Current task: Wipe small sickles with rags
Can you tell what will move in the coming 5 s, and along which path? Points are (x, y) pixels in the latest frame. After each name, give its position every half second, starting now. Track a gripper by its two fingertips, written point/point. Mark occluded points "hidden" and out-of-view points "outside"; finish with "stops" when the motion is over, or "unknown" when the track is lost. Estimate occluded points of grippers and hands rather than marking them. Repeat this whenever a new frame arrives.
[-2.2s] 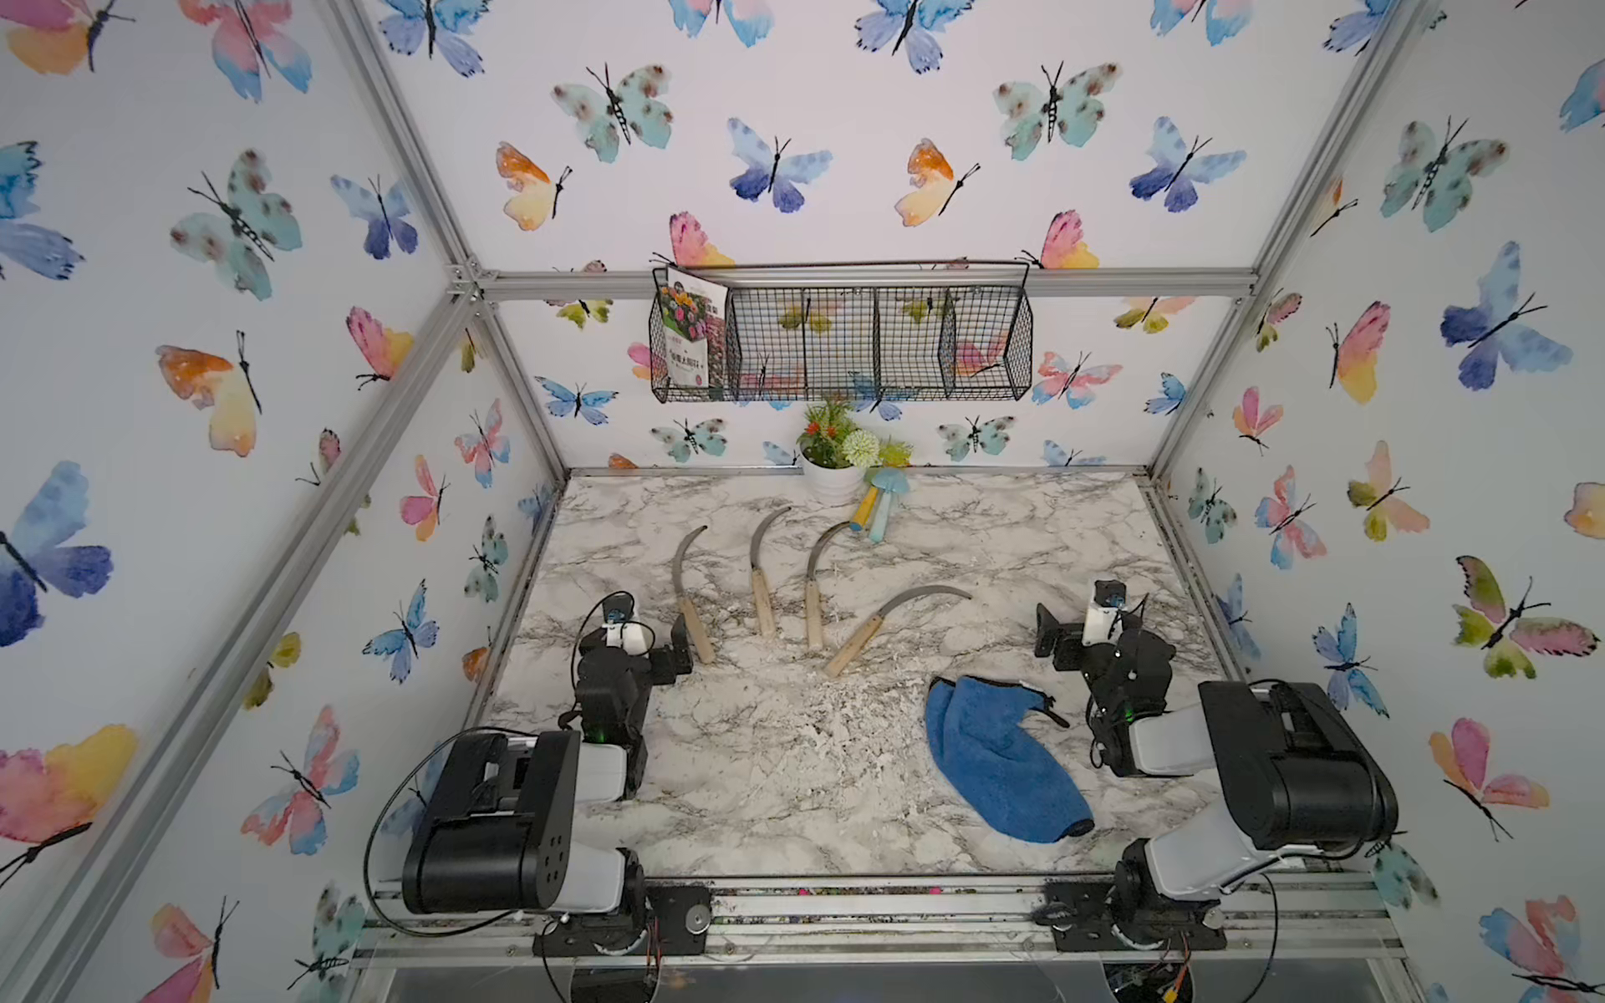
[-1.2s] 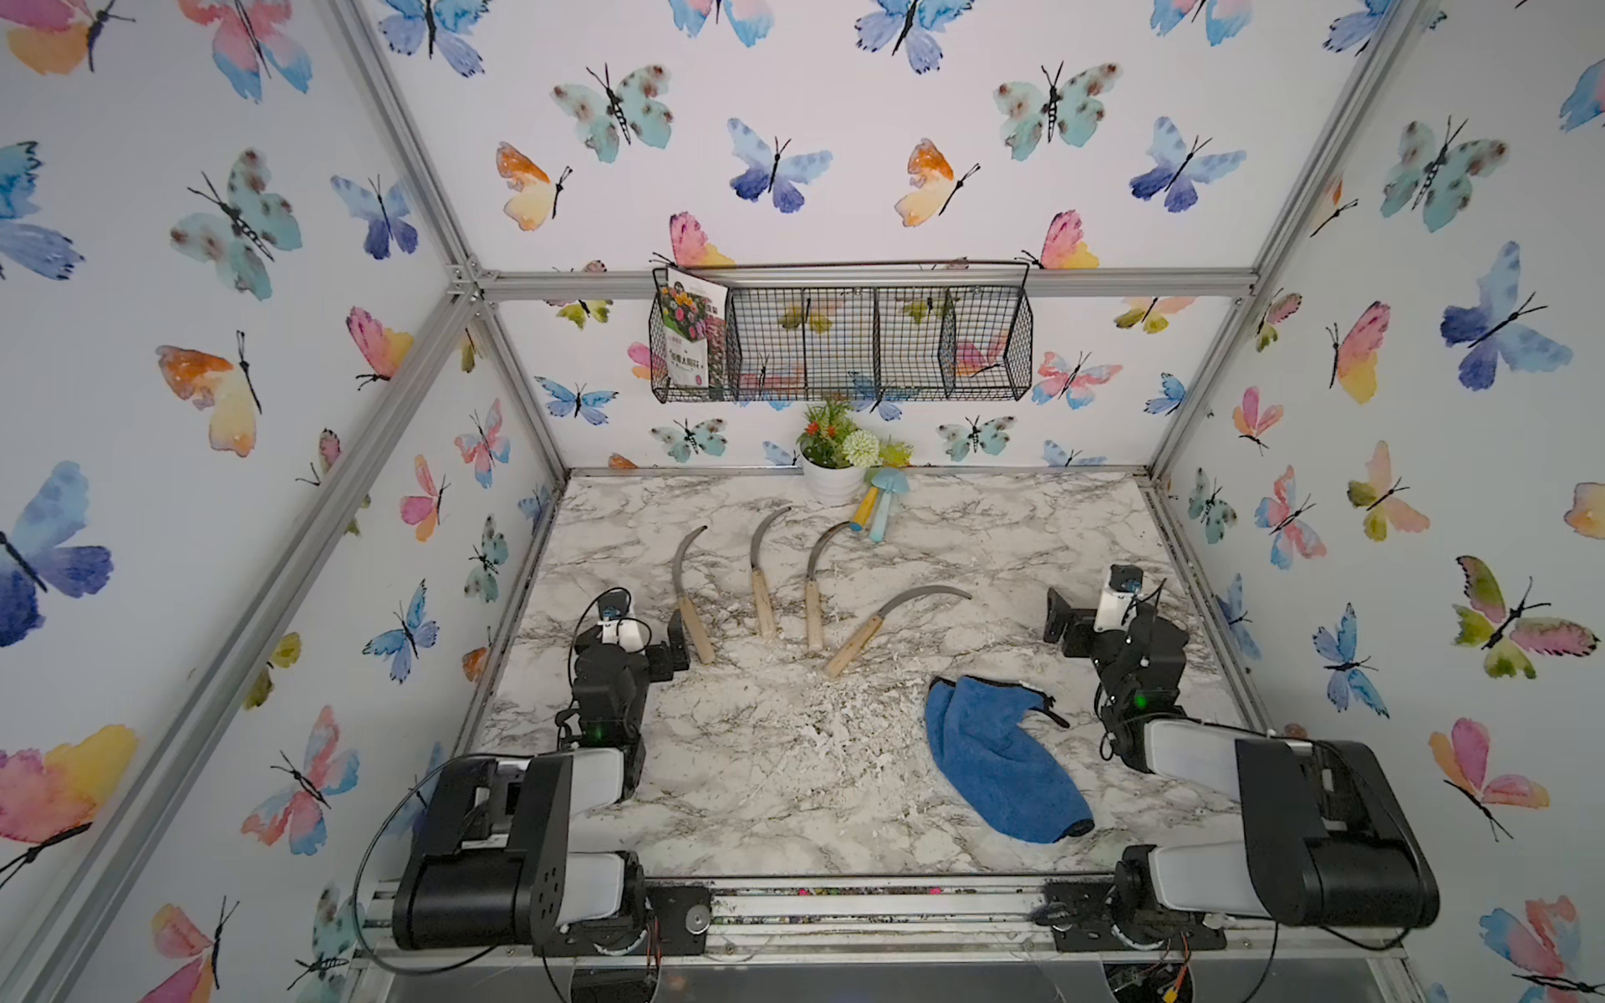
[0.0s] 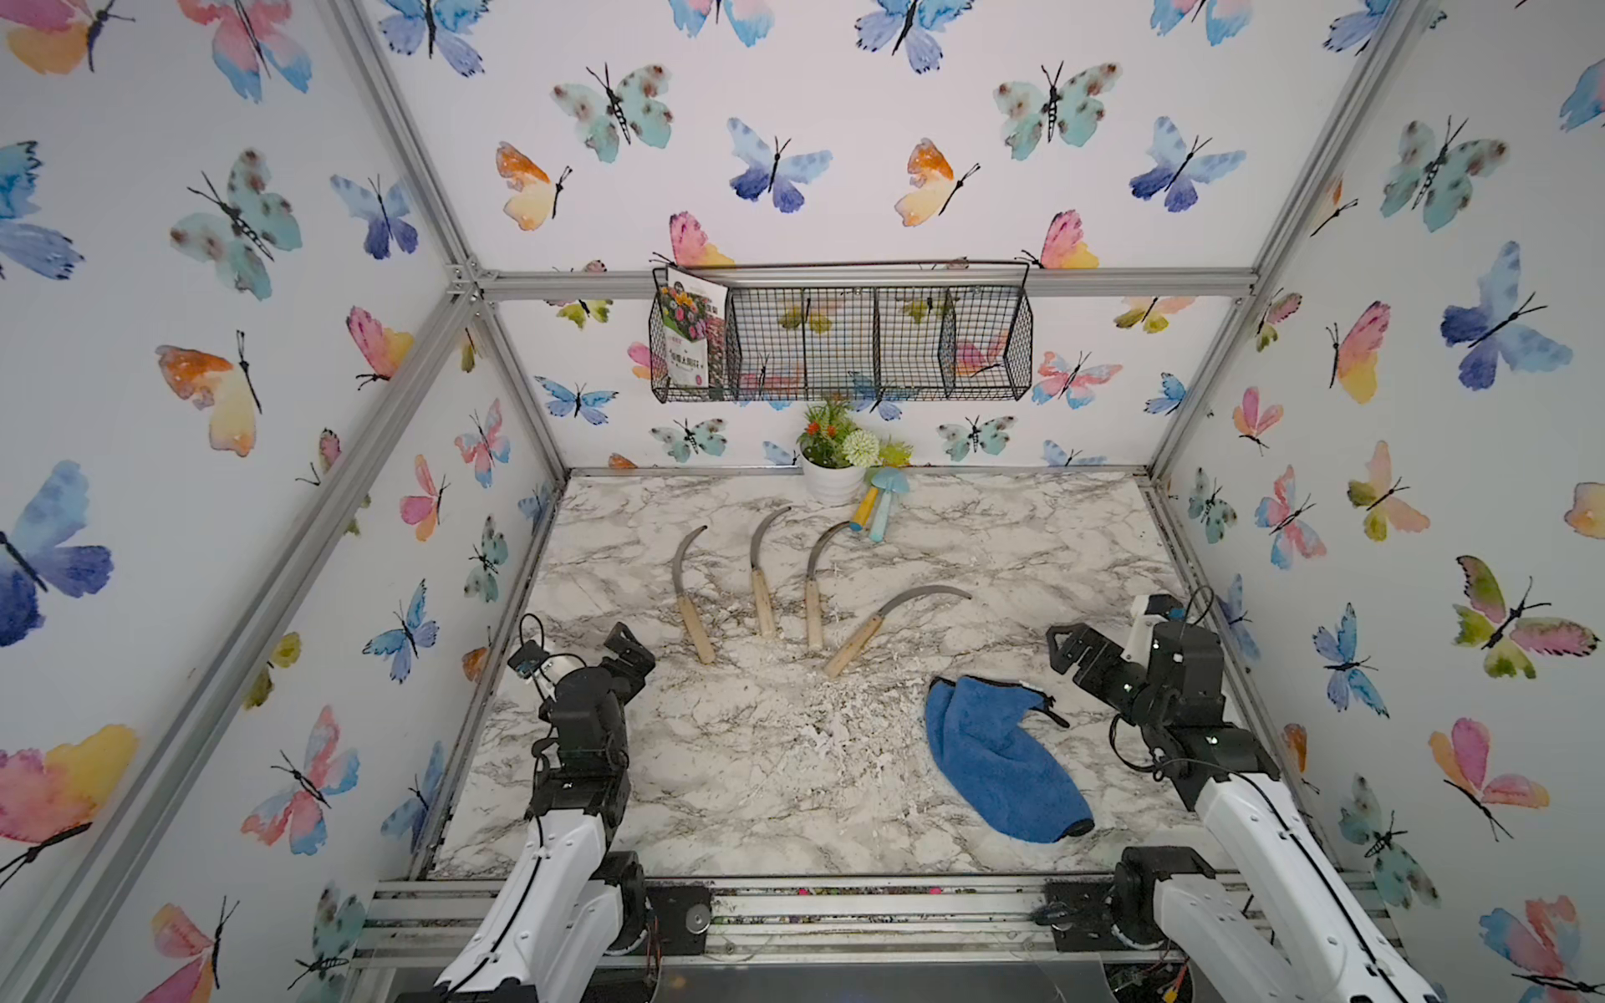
blue rag: (1003, 757) (1003, 757) (1003, 757) (983, 739) (976, 731) (993, 720) (1006, 672) (1011, 657) (1009, 663) stops
robot's left gripper: (571, 675)/(620, 628) (570, 676)/(618, 629) (570, 676)/(618, 629) (571, 675)/(619, 629) (571, 675)/(620, 628) (574, 676)/(622, 631) (604, 656)/(652, 621) (667, 640)/(712, 615) (679, 659)/(714, 639) stops
robot's right gripper: (1047, 634)/(1095, 663) (944, 702)/(1010, 708) (956, 736)/(1021, 740) (931, 736)/(994, 734) (937, 715)/(940, 715) (968, 691)/(972, 691) (994, 649)/(998, 650) (999, 635)/(1002, 636) (997, 639)/(1000, 639) stops

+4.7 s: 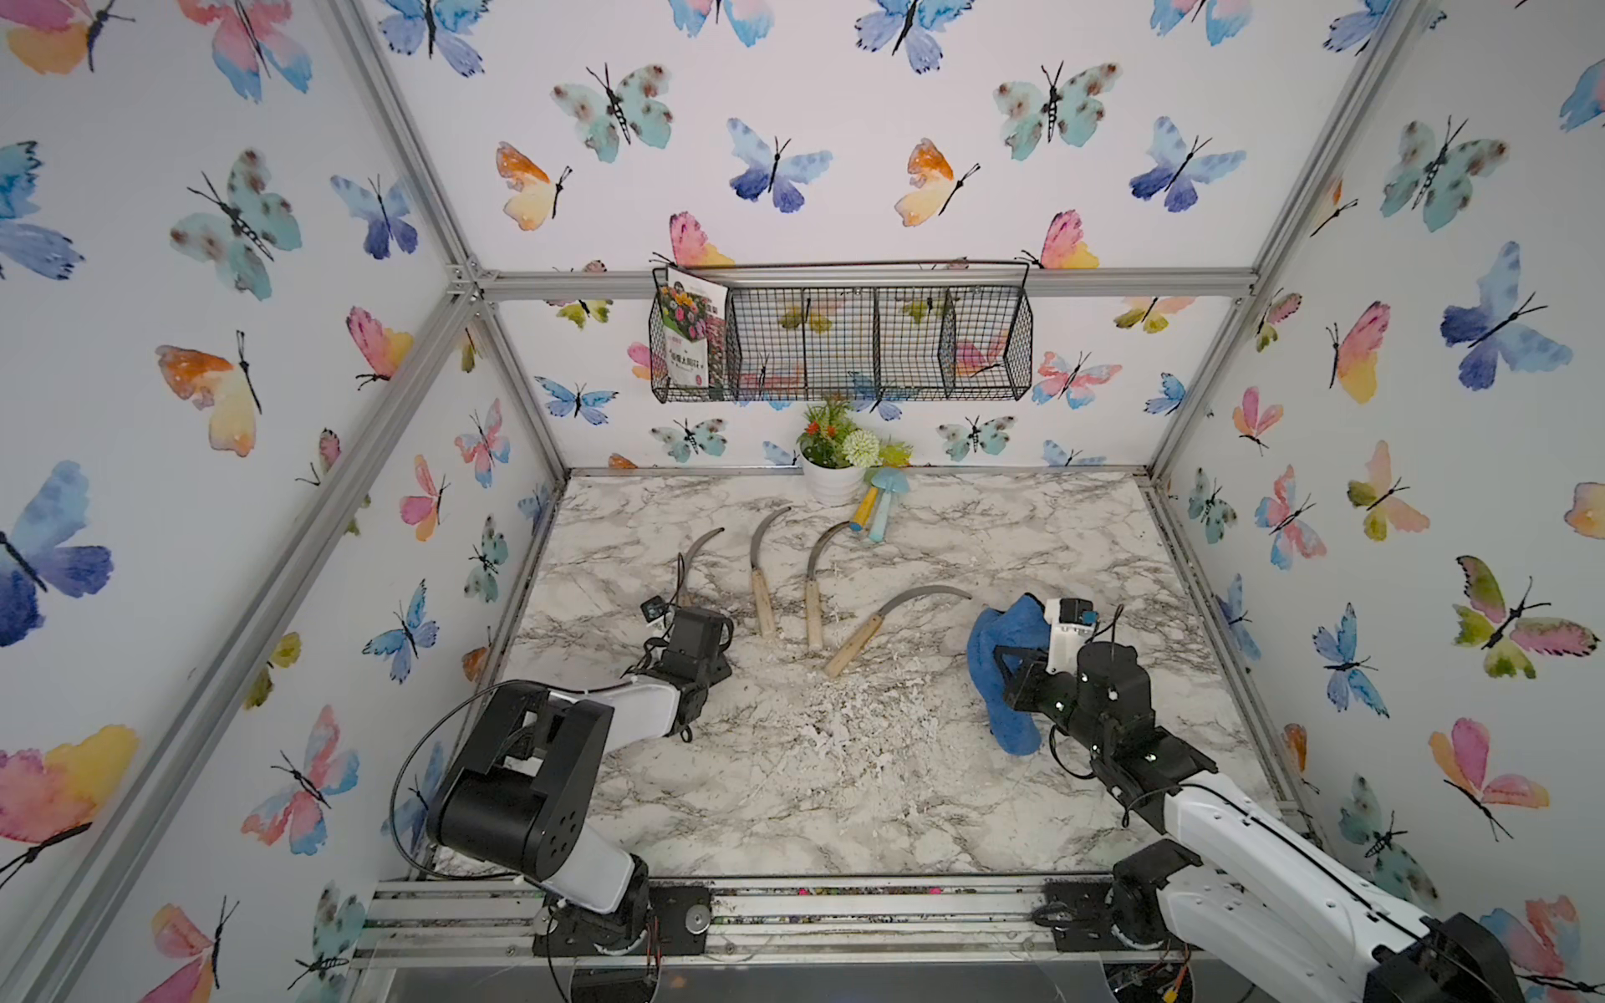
small sickle with wooden handle: (697, 599) (694, 598) (690, 587) (706, 552) (855, 584) (946, 630) (970, 659) (973, 673) (971, 680) (970, 694) (968, 713)
robot's left gripper: (681, 666)/(707, 652) (688, 656)/(709, 644) (692, 651)/(704, 645) (695, 624)/(708, 620) (802, 640)/(815, 646) (881, 676)/(891, 686) (897, 700)/(906, 712) (903, 699)/(911, 712) (906, 697)/(914, 710) (917, 687)/(925, 701) (908, 720)/(914, 733)
robot's right gripper: (997, 650)/(1000, 650) (995, 652)/(998, 652) (996, 651)/(999, 651) (1008, 648)/(1011, 648) (1031, 650)/(1034, 651) (1029, 639)/(1033, 640) (969, 654)/(972, 655) (966, 660)/(970, 661) (959, 657)/(962, 658) (953, 658)/(957, 658) (965, 641)/(969, 641)

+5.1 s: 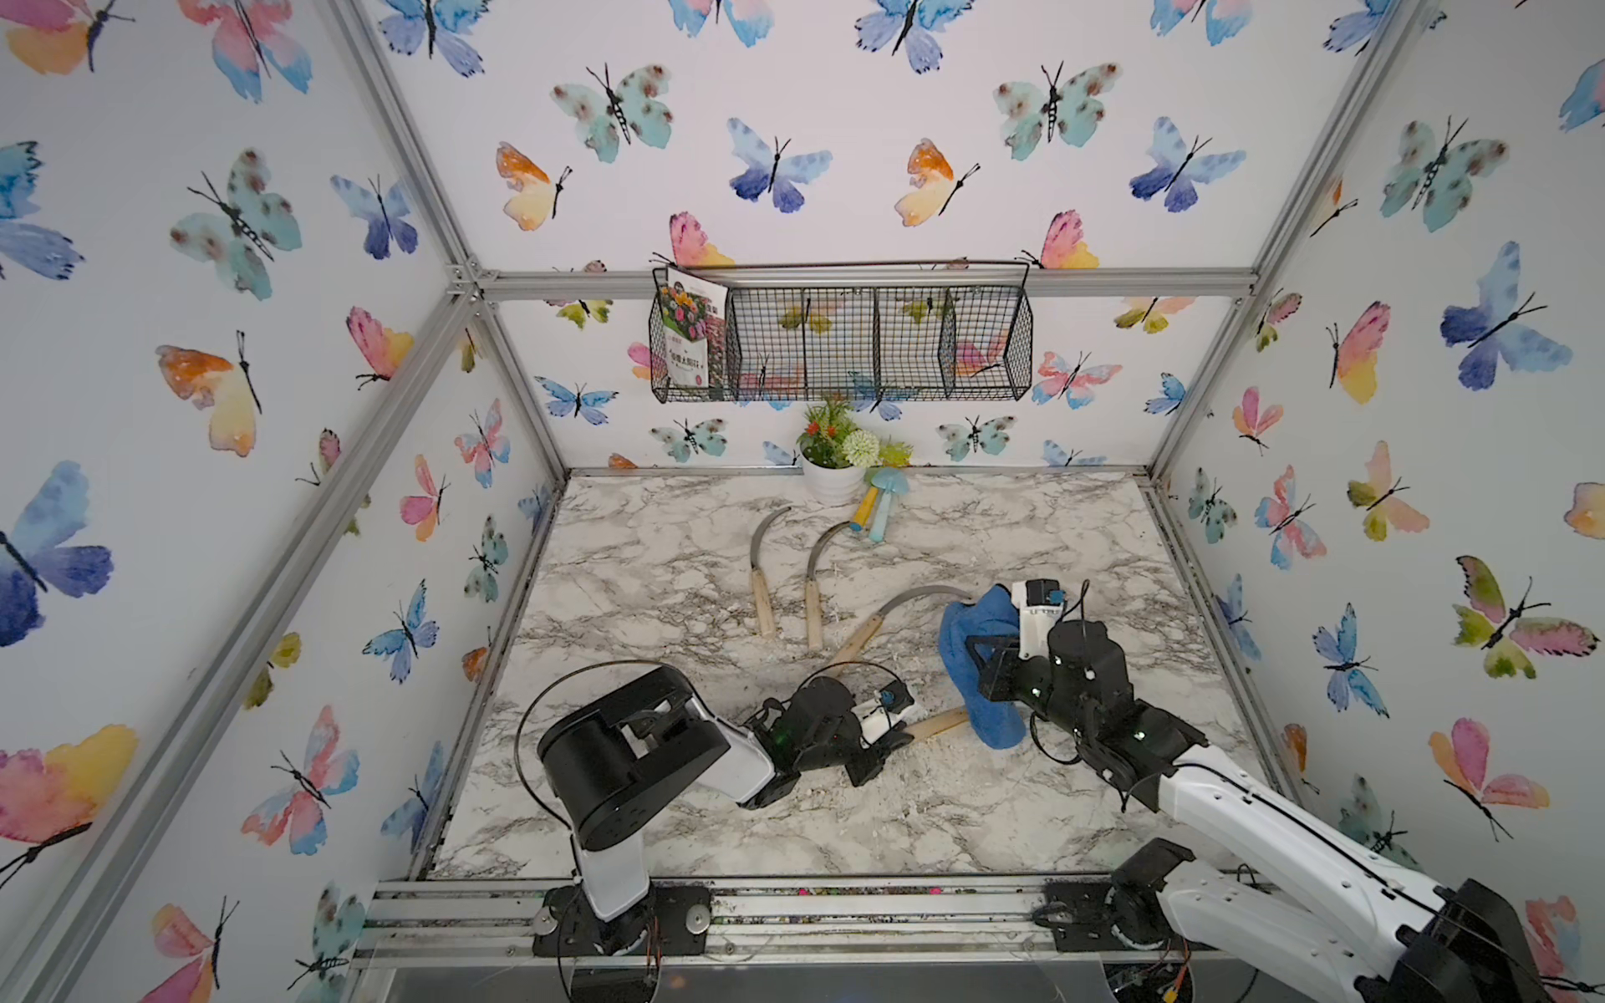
blue rag: (983, 662) (993, 670) (993, 672) (986, 685) (952, 693) (938, 699) (959, 696) (928, 700) (953, 704) (927, 702) (996, 696)
small sickle with wooden handle: (968, 717) (963, 720) (966, 722) (960, 700) (948, 698) (943, 697) (944, 698) (940, 699) (936, 697) (932, 695) (925, 663)
robot's left gripper: (905, 727)/(911, 740) (895, 726)/(910, 757) (901, 741)/(906, 749) (912, 706)/(917, 716) (901, 701)/(906, 713) (889, 705)/(894, 717) (885, 703)/(891, 715) (885, 703)/(891, 715) (883, 701)/(889, 713) (876, 700)/(883, 712) (866, 679)/(874, 691)
robot's right gripper: (971, 639)/(974, 639) (979, 643)/(983, 643) (979, 646)/(983, 646) (966, 665)/(970, 665) (930, 672)/(934, 671) (919, 678)/(923, 678) (931, 673)/(935, 673) (910, 684)/(914, 683) (952, 681)/(957, 681) (925, 677)/(929, 676) (1002, 668)/(1007, 669)

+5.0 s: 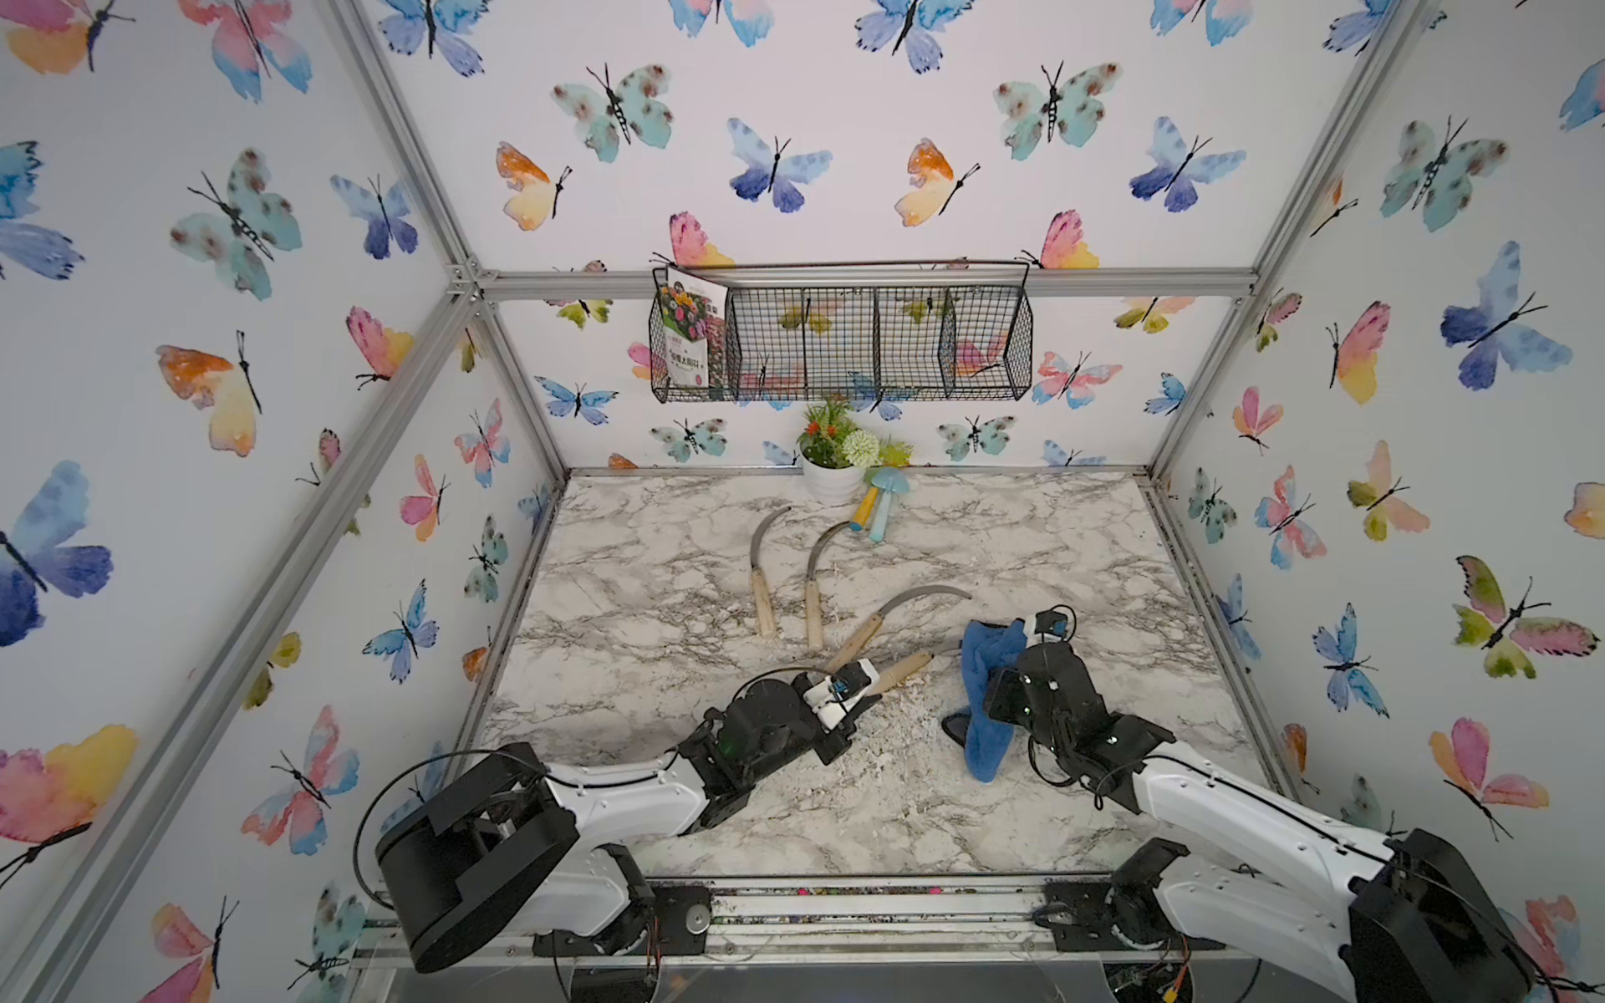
blue rag: (991, 697) (1073, 687) (1053, 690) (1033, 662) (960, 657) (994, 665) (966, 665) (1000, 672) (984, 665) (953, 661) (1002, 670)
robot's right gripper: (996, 670)/(1000, 671) (1073, 641)/(1077, 643) (1034, 653)/(1038, 655) (1004, 643)/(1008, 644) (933, 640)/(937, 640) (1002, 644)/(1006, 646) (946, 644)/(950, 644) (1011, 643)/(1015, 644) (981, 643)/(985, 643) (945, 635)/(949, 636) (1014, 651)/(1018, 653)

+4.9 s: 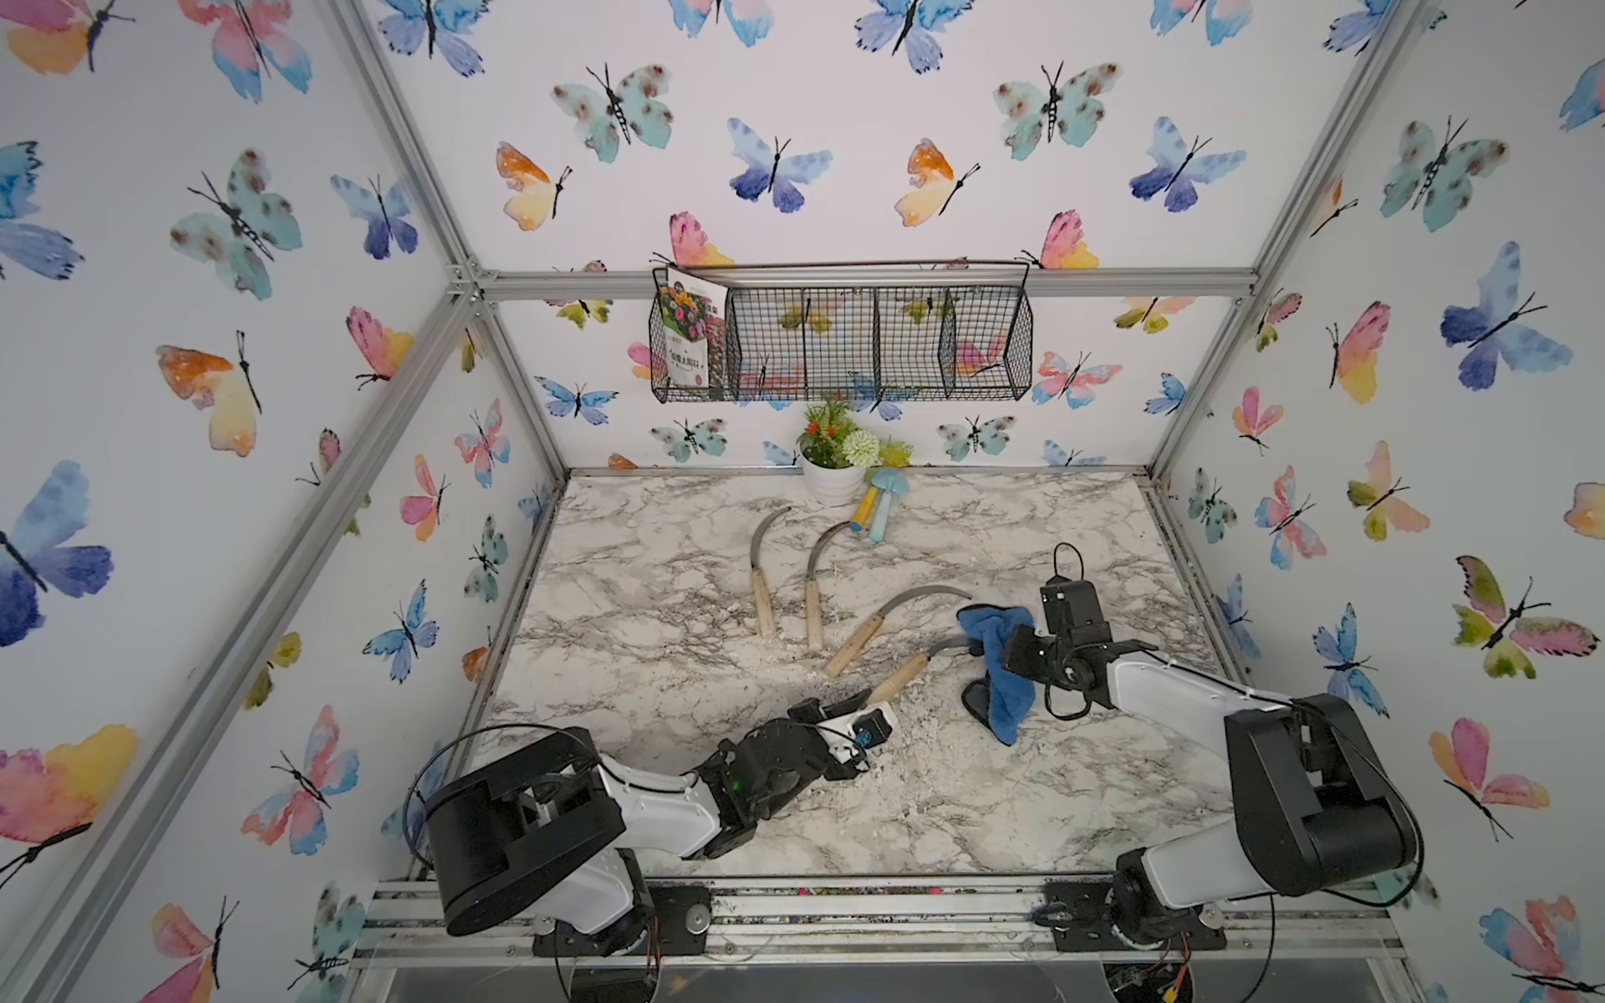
blue rag: (998, 670) (1028, 668) (1046, 667) (982, 681) (928, 685) (920, 656) (917, 653) (930, 656) (913, 696) (893, 720) (890, 717)
small sickle with wooden handle: (925, 667) (908, 640) (882, 616) (903, 626) (924, 625) (933, 590) (908, 604) (880, 611) (868, 613) stops
robot's left gripper: (868, 693)/(875, 705) (862, 673)/(872, 684) (803, 642)/(815, 647) (824, 661)/(834, 666) (870, 673)/(879, 680) (889, 674)/(898, 682) (892, 682)/(901, 690) (886, 683)/(895, 691) (868, 676)/(878, 685) stops
robot's right gripper: (1011, 651)/(1015, 653) (1037, 636)/(1041, 637) (1060, 636)/(1064, 638) (959, 678)/(963, 678) (916, 647)/(920, 647) (900, 624)/(904, 624) (897, 631)/(901, 631) (900, 634)/(904, 634) (906, 674)/(909, 674) (873, 705)/(875, 703) (860, 695)/(863, 694)

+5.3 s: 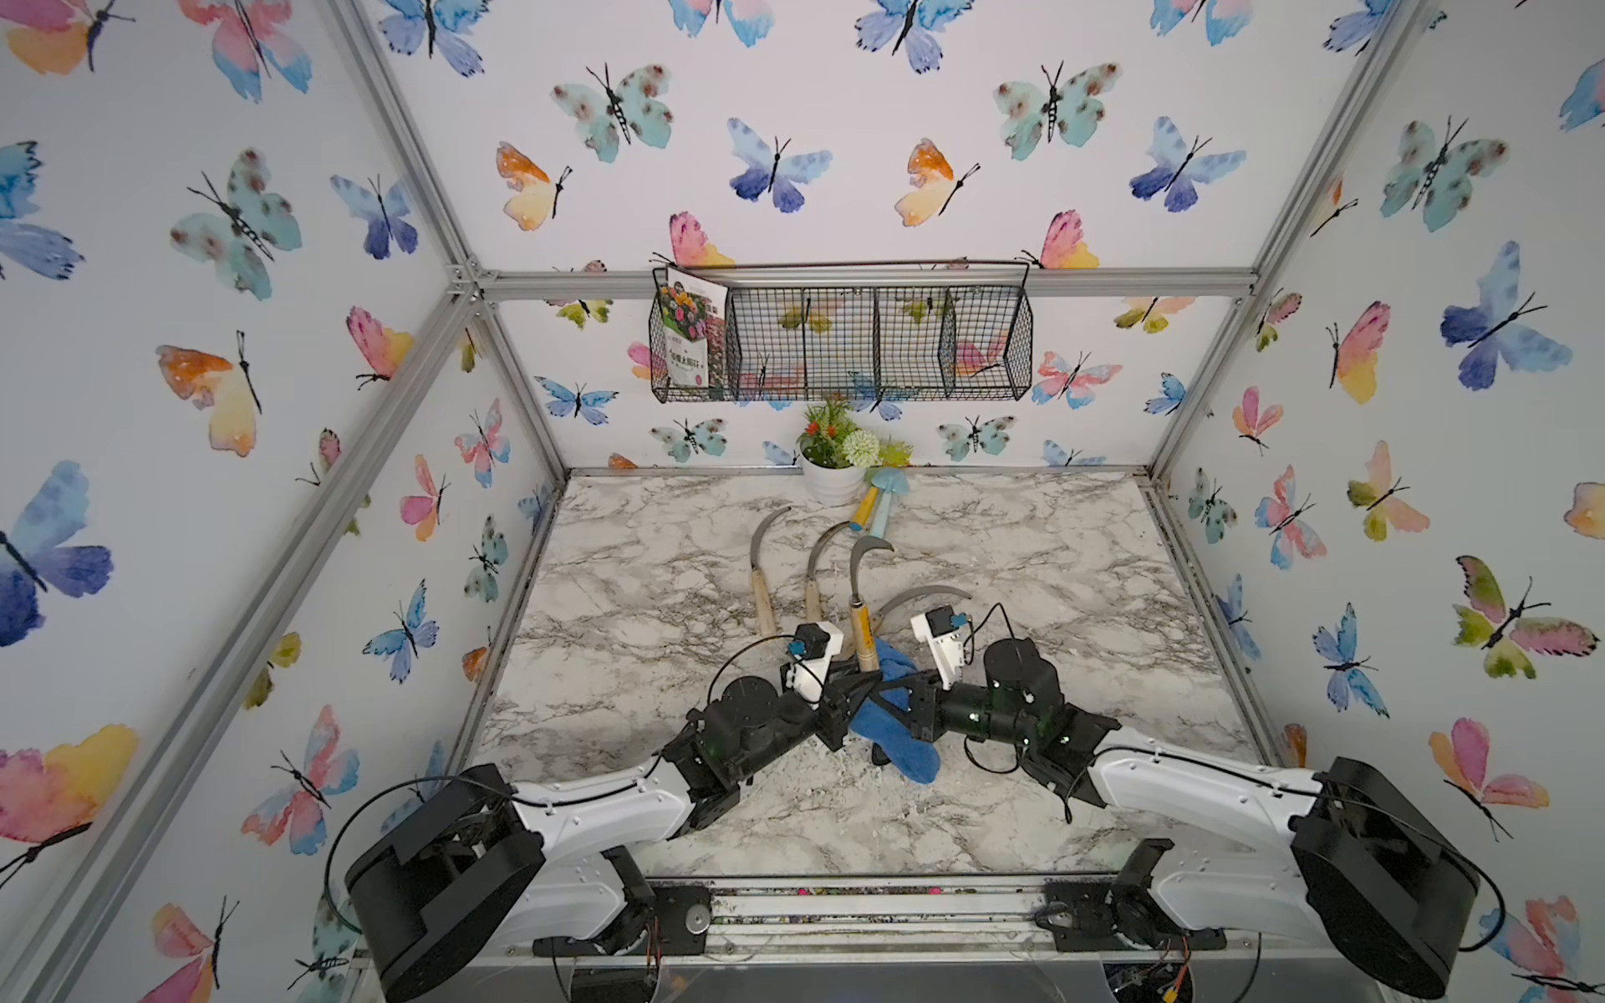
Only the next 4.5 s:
blue rag: (890, 712) (894, 714) (891, 721) (896, 721) (934, 696) (950, 695) (950, 662) (957, 658) (962, 684) (959, 685)
small sickle with wooden handle: (863, 607) (863, 607) (861, 604) (864, 603) (892, 612) (949, 624) stops
robot's left gripper: (867, 666)/(877, 674) (866, 663)/(876, 672) (865, 660)/(876, 668) (870, 655)/(880, 664) (878, 677)/(887, 685) (910, 690)/(919, 700) stops
robot's right gripper: (868, 691)/(870, 690) (872, 694)/(874, 693) (869, 692)/(871, 690) (869, 695)/(872, 693) (946, 665)/(949, 665) (934, 675)/(935, 674) (939, 642)/(941, 642) (943, 638)/(944, 638) (942, 660)/(944, 659) (940, 659)/(942, 659)

